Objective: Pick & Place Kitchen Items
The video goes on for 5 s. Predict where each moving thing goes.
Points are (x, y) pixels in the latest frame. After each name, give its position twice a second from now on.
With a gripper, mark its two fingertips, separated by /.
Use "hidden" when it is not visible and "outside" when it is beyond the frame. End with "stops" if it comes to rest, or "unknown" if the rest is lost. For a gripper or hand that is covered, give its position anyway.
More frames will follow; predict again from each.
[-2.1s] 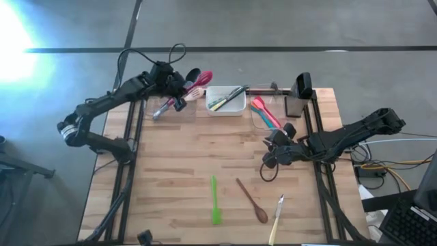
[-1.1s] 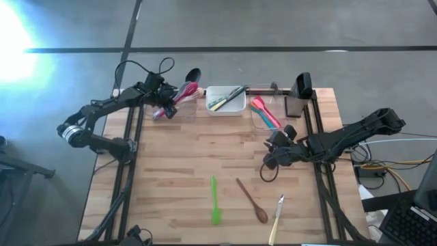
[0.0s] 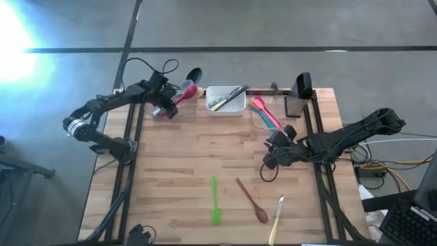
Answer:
robot's left gripper: (172, 101)/(176, 107) (174, 96)/(179, 102) (178, 96)/(181, 104) (185, 120)/(186, 130) (196, 154)/(194, 166) (208, 185)/(204, 196) (217, 207)/(210, 217) (218, 210)/(212, 219) (218, 210)/(212, 219) (220, 212)/(213, 221) (218, 213)/(216, 215)
robot's right gripper: (264, 143)/(266, 141) (264, 144)/(266, 141) (264, 143)/(266, 141) (262, 147)/(263, 144) (258, 155)/(258, 153) stops

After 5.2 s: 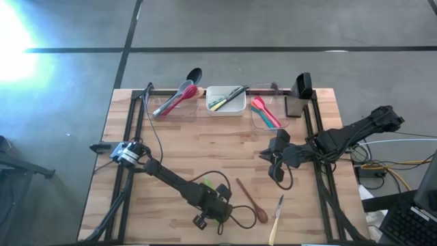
robot's left gripper: (216, 213)/(216, 213) (217, 211)/(213, 216) (222, 215)/(214, 228) (221, 209)/(215, 221) (218, 207)/(215, 213) (217, 211)/(216, 212) (219, 206)/(219, 207) (220, 205)/(220, 206) (221, 201)/(221, 202) (223, 197)/(223, 197) (225, 193)/(225, 193)
robot's right gripper: (259, 157)/(260, 155) (259, 157)/(260, 155) (260, 157)/(260, 155) (260, 157)/(260, 155) (260, 157)/(260, 155) (260, 157)/(260, 155) (260, 157)/(260, 155) (262, 162)/(262, 160) (262, 184)/(263, 182) (250, 199)/(250, 197) (246, 204)/(246, 198)

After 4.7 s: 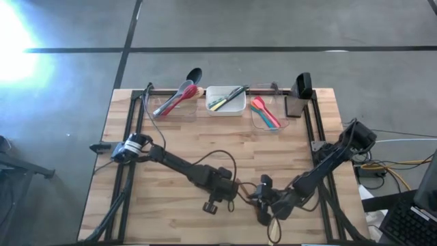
green spatula: hidden hidden (228, 176) (227, 175) (226, 172) (226, 171) (227, 170) (236, 162) (250, 147) (262, 130) (266, 98)
robot's left gripper: (224, 195)/(224, 195) (227, 188)/(227, 188) (228, 182)/(227, 182) (226, 167)/(226, 168) (227, 170)/(227, 170) (228, 170)/(228, 170) (228, 170)/(228, 171) (231, 171)/(228, 179) (227, 164)/(223, 181) (219, 159)/(218, 176) (220, 160)/(219, 176)
robot's right gripper: (246, 202)/(247, 199) (247, 205)/(247, 198) (250, 200)/(251, 195) (244, 191)/(247, 184) (227, 181)/(229, 173) (223, 177)/(224, 170) (221, 173)/(221, 173) (221, 172)/(221, 172) (230, 170)/(230, 169) (258, 133)/(258, 132) (265, 103)/(265, 103)

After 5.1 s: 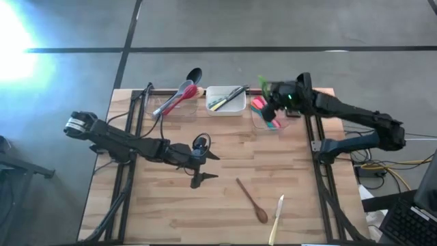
green spatula: (267, 92) (268, 96) (267, 101) (267, 107) stops
robot's right gripper: (265, 99)/(265, 98) (267, 97)/(268, 97) (266, 105)/(266, 105) (268, 111)/(269, 111) (268, 113)/(268, 113) (266, 112)/(270, 109) (269, 110)/(273, 107) (274, 136)/(277, 134) (283, 191)/(285, 189) (277, 226)/(281, 224) (271, 229)/(278, 227)

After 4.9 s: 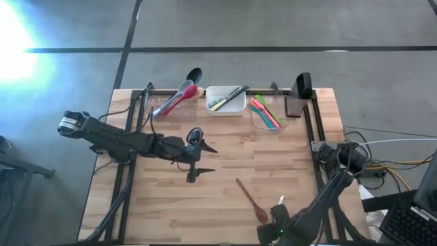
cream-handled knife: (277, 220) (277, 220) (277, 220) (276, 219) (276, 217) (276, 208) (276, 198) (266, 179) (258, 167) (257, 161) (256, 159)
robot's left gripper: (218, 152)/(216, 169) (217, 152)/(215, 169) (216, 154)/(214, 171) (216, 154)/(214, 171) (216, 154)/(214, 171) (216, 154)/(214, 171) (216, 154)/(214, 171) (218, 152)/(216, 169) (227, 157)/(223, 175) (246, 152)/(247, 169) (258, 155)/(259, 172)
robot's right gripper: (271, 232)/(277, 230) (274, 226)/(281, 224) (272, 225)/(279, 224) (277, 221)/(280, 221) (278, 220)/(279, 220) (280, 213)/(281, 213) (278, 203)/(279, 203) (266, 182)/(267, 181) (258, 170)/(259, 169) (256, 163)/(257, 162) (255, 162)/(256, 160)

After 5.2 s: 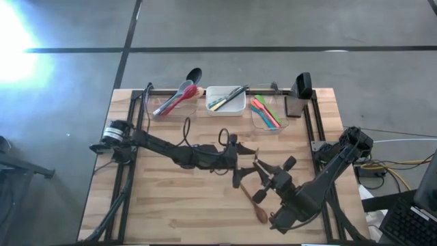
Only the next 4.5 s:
cream-handled knife: (256, 159) (255, 158) (254, 158) (251, 156) (236, 141) (220, 104) (224, 95) (228, 97) stops
robot's left gripper: (258, 153)/(260, 168) (259, 159)/(260, 162) (259, 160)/(259, 162) (258, 159)/(258, 161) (240, 143)/(240, 146) (219, 104)/(220, 106) (222, 95)/(222, 97) (220, 95)/(221, 97) (218, 99)/(218, 100) (218, 101)/(218, 103)
robot's right gripper: (255, 162)/(256, 161) (255, 161)/(256, 160) (256, 163)/(257, 163) (258, 171)/(261, 166) (270, 167)/(274, 162) (273, 166)/(276, 163) (277, 159)/(279, 157) (281, 156)/(284, 154) stops

